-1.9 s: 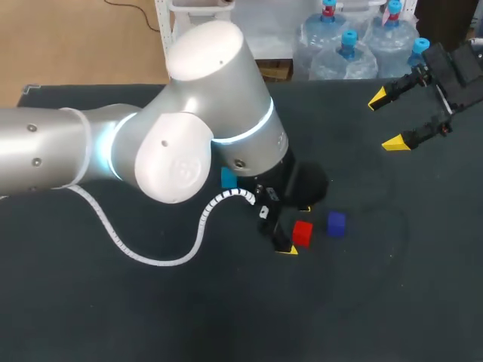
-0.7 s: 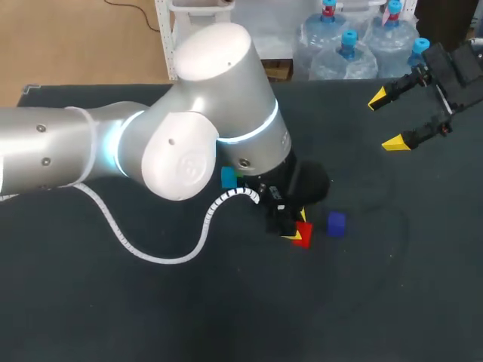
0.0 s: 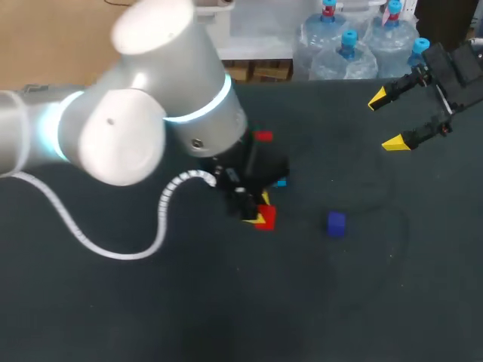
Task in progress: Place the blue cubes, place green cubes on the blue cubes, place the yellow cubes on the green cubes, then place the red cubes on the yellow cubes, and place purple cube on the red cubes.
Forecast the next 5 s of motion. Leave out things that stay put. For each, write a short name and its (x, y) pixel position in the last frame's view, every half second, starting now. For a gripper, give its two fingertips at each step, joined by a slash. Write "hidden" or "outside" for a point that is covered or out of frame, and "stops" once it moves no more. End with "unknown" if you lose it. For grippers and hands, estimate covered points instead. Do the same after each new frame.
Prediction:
red cube: (265, 217) (203, 187) (191, 158) (197, 144) (215, 140) (231, 137) (238, 137) (244, 138) (246, 138) stops
robot's left gripper: (264, 205)/(260, 219) (200, 175)/(197, 189) (177, 139)/(176, 153) (196, 130)/(194, 143) (216, 126)/(215, 138) (227, 126)/(226, 138) (236, 126)/(234, 138) (240, 129)/(238, 140) (242, 127)/(240, 139) stops

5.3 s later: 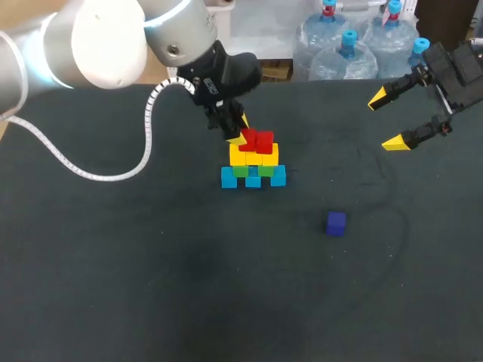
robot's left gripper: (244, 130)/(242, 141) (242, 131)/(240, 142) (242, 131)/(241, 142) (242, 132)/(240, 143) (242, 132)/(241, 143) (243, 129)/(240, 145) (243, 120)/(239, 144) (232, 121)/(231, 129) (227, 135)/(227, 135) (227, 138)/(227, 138) (230, 140)/(230, 140)

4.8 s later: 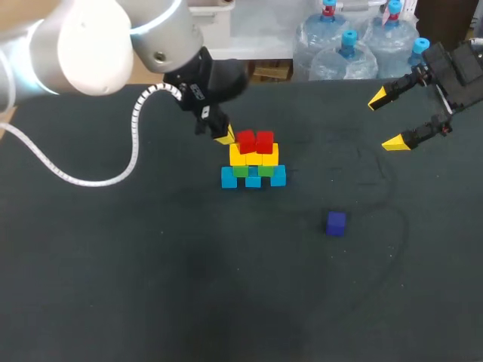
robot's left gripper: (229, 140)/(229, 140) (231, 139)/(231, 139) (231, 138)/(231, 138) (234, 137)/(234, 137) (233, 136)/(233, 136) (216, 127)/(216, 127) (183, 128)/(183, 129) (152, 121)/(138, 150) (140, 120)/(122, 159) stops
robot's right gripper: (384, 145)/(372, 108) (384, 145)/(372, 108) (384, 145)/(372, 108) (384, 145)/(372, 108) (384, 145)/(372, 108) (384, 145)/(372, 108) (384, 145)/(372, 108) (383, 142)/(373, 111) (378, 128)/(377, 124) (378, 126)/(378, 126) (376, 130)/(376, 129)

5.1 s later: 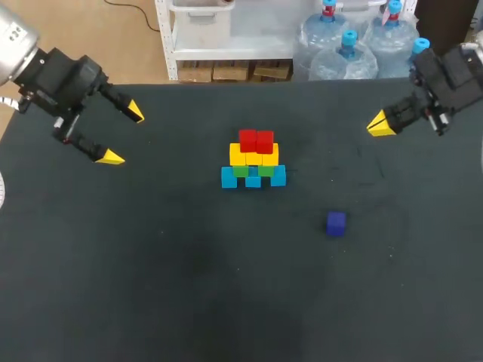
robot's right gripper: (371, 131)/(371, 131) (336, 137)/(336, 137) (301, 139)/(301, 139) (283, 133)/(282, 133) (278, 132)/(278, 132) (277, 131)/(277, 131) (274, 134)/(274, 134) (274, 134)/(274, 133) (283, 131)/(283, 131) (312, 126)/(311, 125) (350, 151)/(347, 137)

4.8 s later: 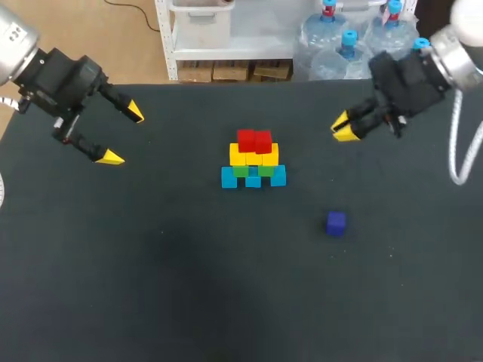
purple cube: (336, 224) (336, 224) (336, 224) (336, 224) (336, 224) (336, 224) (336, 224) (343, 206) (349, 169) (339, 137) (311, 130)
robot's right gripper: (335, 134)/(334, 131) (363, 189)/(361, 159) (360, 221)/(367, 184) (349, 236)/(356, 198) (345, 238)/(350, 202) (342, 233)/(345, 210) (341, 228)/(343, 216) (345, 223)/(346, 211) (360, 172)/(358, 159) (353, 128)/(349, 115) (317, 119)/(314, 107)

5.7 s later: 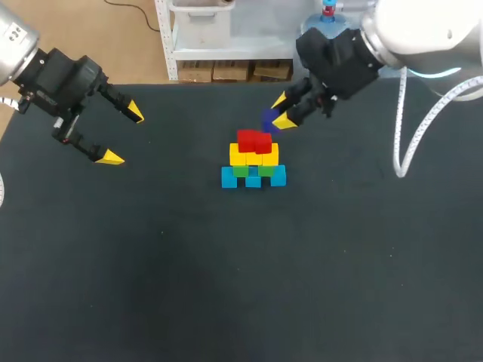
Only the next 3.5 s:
purple cube: (271, 121) (262, 123) (255, 125) (255, 126) stops
robot's right gripper: (277, 124)/(276, 112) (263, 128)/(262, 117) (260, 128)/(261, 117) (260, 131)/(260, 120) stops

